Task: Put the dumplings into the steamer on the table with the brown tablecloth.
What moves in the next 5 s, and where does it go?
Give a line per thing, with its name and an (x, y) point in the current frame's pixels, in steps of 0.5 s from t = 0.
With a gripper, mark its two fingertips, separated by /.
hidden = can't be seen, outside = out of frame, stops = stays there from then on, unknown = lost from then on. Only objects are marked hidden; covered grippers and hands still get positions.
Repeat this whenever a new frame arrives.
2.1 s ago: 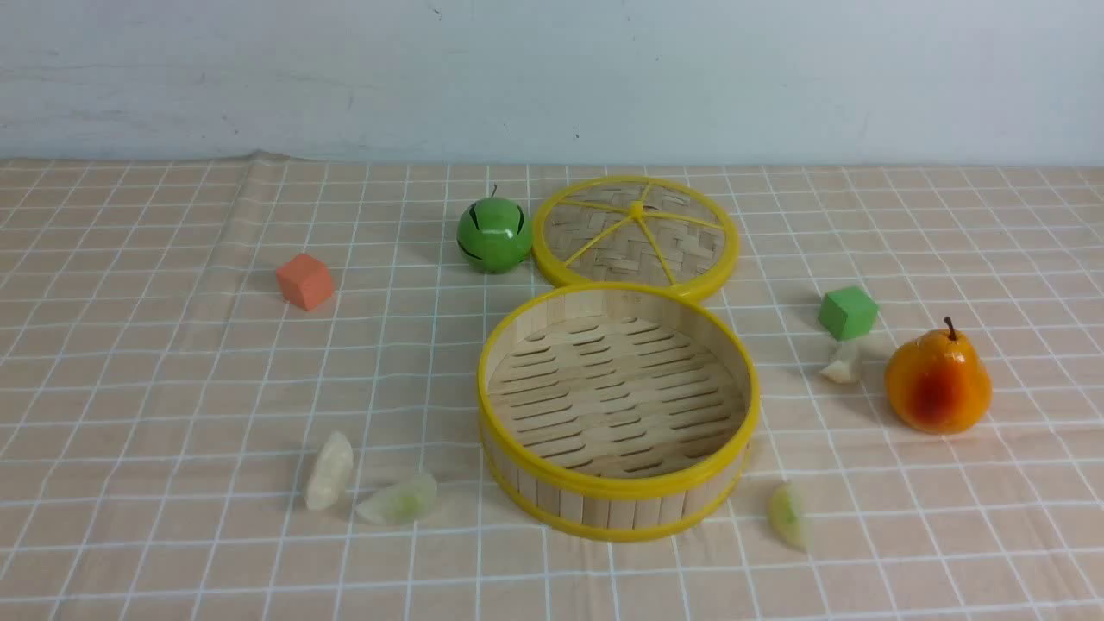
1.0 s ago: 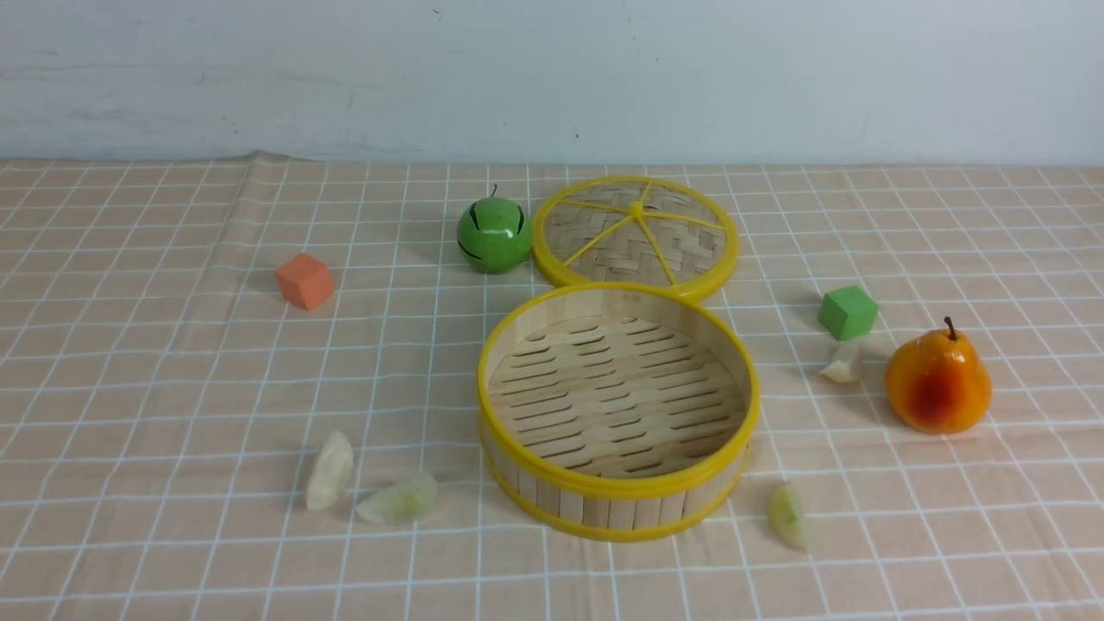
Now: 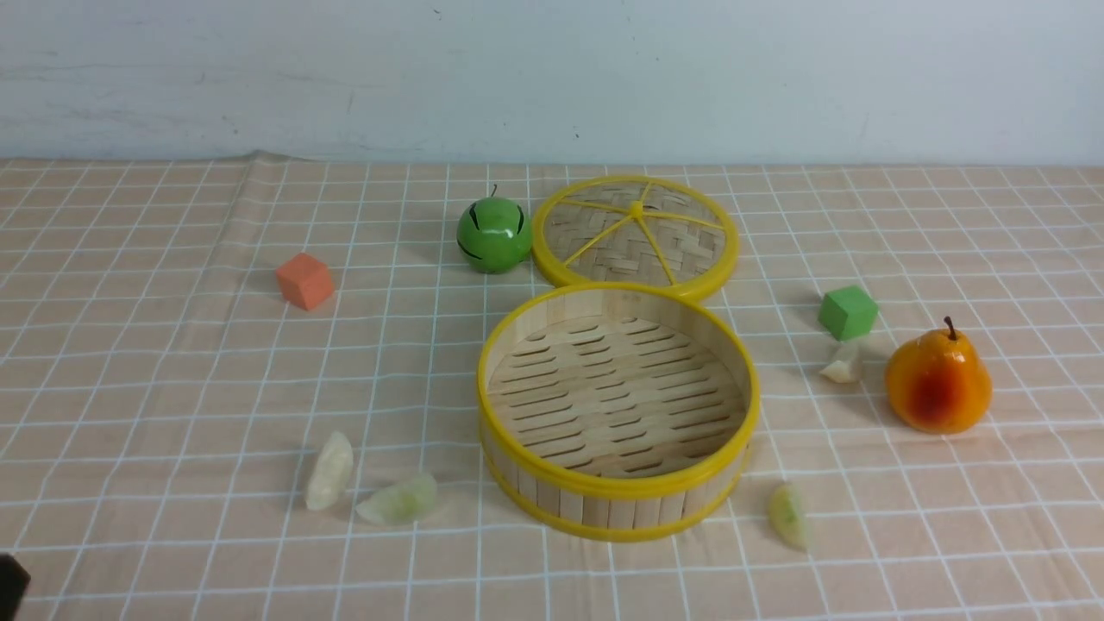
white dumpling: (329, 469) (329, 469) (329, 469) (329, 469) (329, 469) (329, 469) (329, 469) (329, 469) (329, 469) (371, 434) (540, 312)
robot's left gripper: outside/(15, 582) outside outside (82, 391)/(82, 391) (304, 450)/(304, 450) (310, 434)/(318, 433) (307, 442)/(349, 440) (312, 429)/(352, 435) (317, 455)/(362, 460) (336, 434)/(365, 437) (546, 326)/(574, 328)
robot's right gripper: outside outside outside outside (960, 564)/(960, 564) (958, 513)/(959, 512) (946, 511)/(948, 510) (927, 508)/(930, 507) (915, 521)/(920, 518) (902, 514)/(908, 510) (891, 507)/(899, 503)

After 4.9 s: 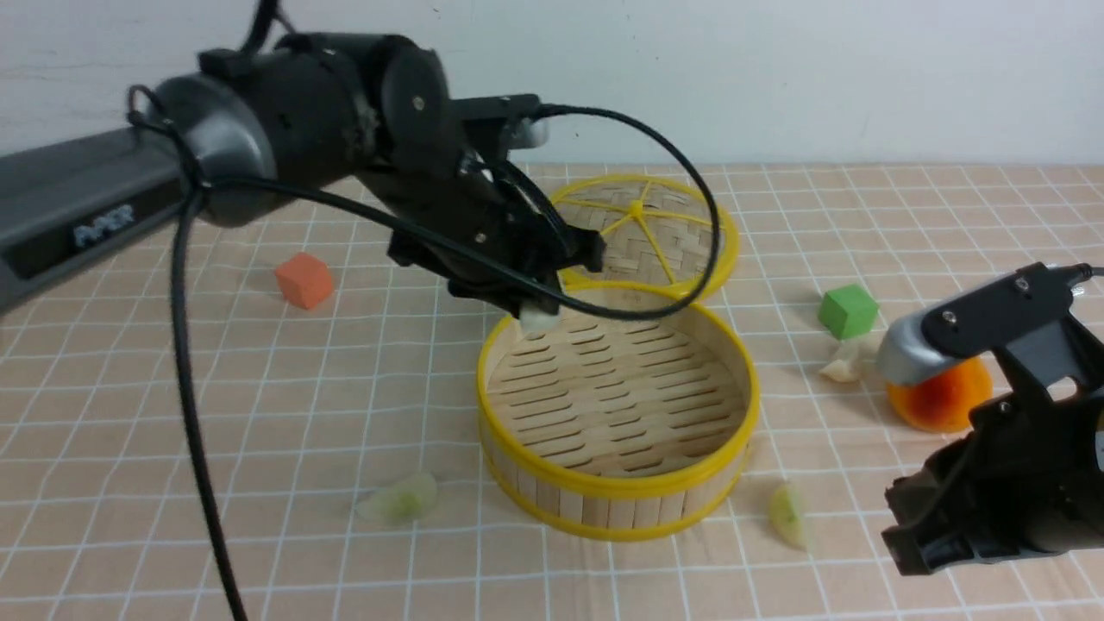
white dumpling: (538, 309) (546, 327) (554, 344) (562, 362) (562, 362) (562, 362) (562, 362) (562, 362) hidden hidden (562, 362)
pale green dumpling: (398, 500) (400, 500) (402, 500) (404, 500) (409, 496) hidden hidden (590, 366) (572, 388) (549, 418) (553, 420)
robot's left gripper: (527, 300)/(555, 300) (553, 363)/(582, 366) (454, 246)/(514, 268) (408, 480)/(429, 503) (405, 489)/(433, 500) (407, 492)/(439, 504) (410, 499)/(439, 507) (528, 359)/(561, 359) (536, 404)/(570, 409) (538, 429)/(584, 435) (543, 345)/(598, 355)
robot's right gripper: (893, 507)/(899, 504) (889, 507)/(898, 502) (887, 507)/(895, 502) (867, 534)/(878, 528) (866, 534)/(879, 527) (865, 534)/(880, 527) (863, 533)/(879, 525) (853, 529)/(869, 520) (849, 558)/(866, 549) (847, 557)/(866, 548) (852, 498)/(873, 486)

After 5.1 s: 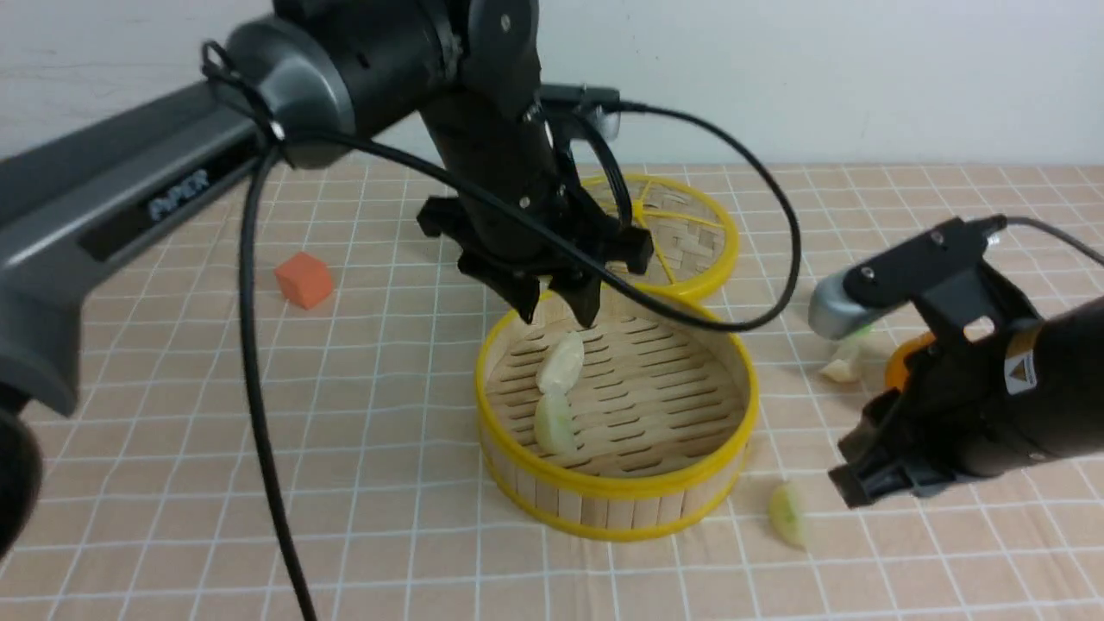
small white dumpling: (842, 364) (842, 364) (842, 364) (842, 367) (811, 355) (802, 356) (797, 357) hidden hidden hidden (616, 361)
robot's left gripper: (544, 301)/(599, 312) (417, 229)/(441, 236) (30, 495)/(61, 501) outside outside outside outside outside outside outside outside
robot's right gripper: (846, 460)/(867, 447) (842, 295)/(875, 286) (829, 337)/(878, 335) (819, 373)/(863, 372) (814, 371)/(822, 370) (799, 364)/(819, 364) (772, 366)/(808, 367) (792, 306)/(828, 304) (629, 309)/(663, 302) (600, 371)/(647, 363) (726, 300)/(792, 269)

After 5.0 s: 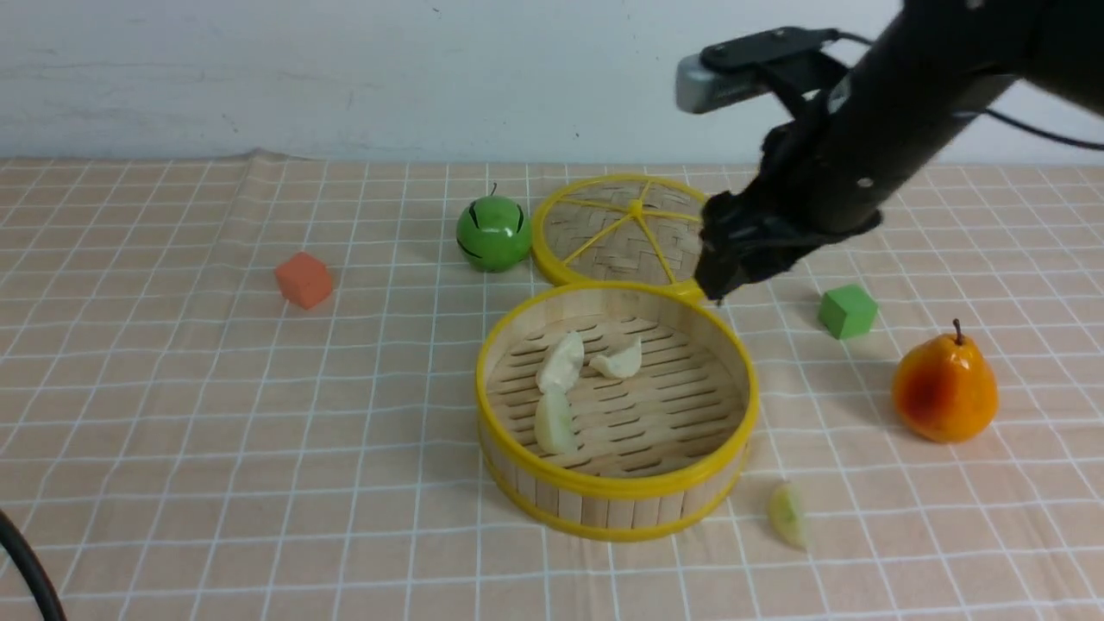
green dumpling: (788, 514) (788, 514) hidden hidden (603, 413) (600, 428) stops
robot's right gripper: (710, 290)/(776, 260) (749, 503)/(814, 482) (787, 510)/(805, 503) (667, 343)/(684, 340) (593, 432)/(616, 431) (681, 377)/(707, 365) outside (1076, 436)/(1078, 435) (1044, 611)/(1048, 609) outside outside

